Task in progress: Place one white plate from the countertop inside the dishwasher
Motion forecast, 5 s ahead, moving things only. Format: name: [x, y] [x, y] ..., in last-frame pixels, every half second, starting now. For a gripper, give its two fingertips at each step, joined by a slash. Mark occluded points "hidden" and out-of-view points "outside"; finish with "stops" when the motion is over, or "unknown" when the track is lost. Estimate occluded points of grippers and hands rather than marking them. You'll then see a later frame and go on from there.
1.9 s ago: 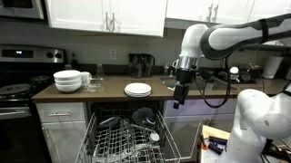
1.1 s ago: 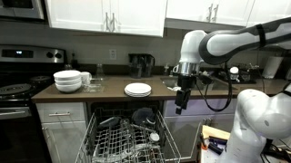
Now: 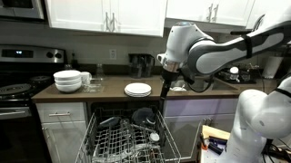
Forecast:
gripper: [166, 90]/[162, 100] [158, 85]/[154, 96] [157, 84]/[154, 96] [154, 79]/[151, 90] [144, 79]/[142, 90] [139, 81]/[137, 92] [140, 81]/[138, 92] [141, 81]/[139, 92] [141, 82]/[139, 92] [138, 83]/[137, 94] [137, 83]/[136, 94]

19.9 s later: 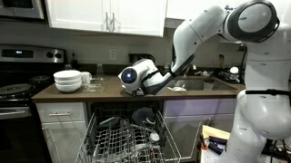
white plate: [135, 86] [134, 86] [133, 86] hidden hidden hidden hidden hidden hidden hidden [116, 113]
gripper: [135, 88]/[135, 89] [136, 88]/[135, 89] [135, 88]/[135, 88] [134, 86]/[134, 86] [134, 91]/[134, 92] [133, 94]/[133, 95] [132, 96]/[132, 97] [130, 99]/[130, 100] [129, 100]/[129, 101] [123, 109]/[123, 110] [120, 114]/[121, 115]

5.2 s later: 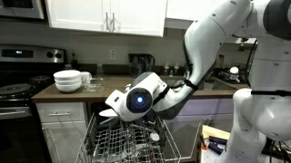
white plate: [116, 113] [122, 116] [129, 122] [129, 132] [127, 134] [125, 134] [127, 136] [129, 139] [133, 145] [137, 149] [144, 149]
gripper: [121, 114]/[122, 115] [127, 113]/[128, 114] [136, 117]/[136, 118] [135, 127]/[136, 128] [133, 126]/[133, 127] [131, 125]/[131, 126] [132, 130]/[132, 130] [133, 128]/[134, 129] [136, 136]/[136, 137] [142, 139]/[142, 139] [148, 139]/[148, 140]

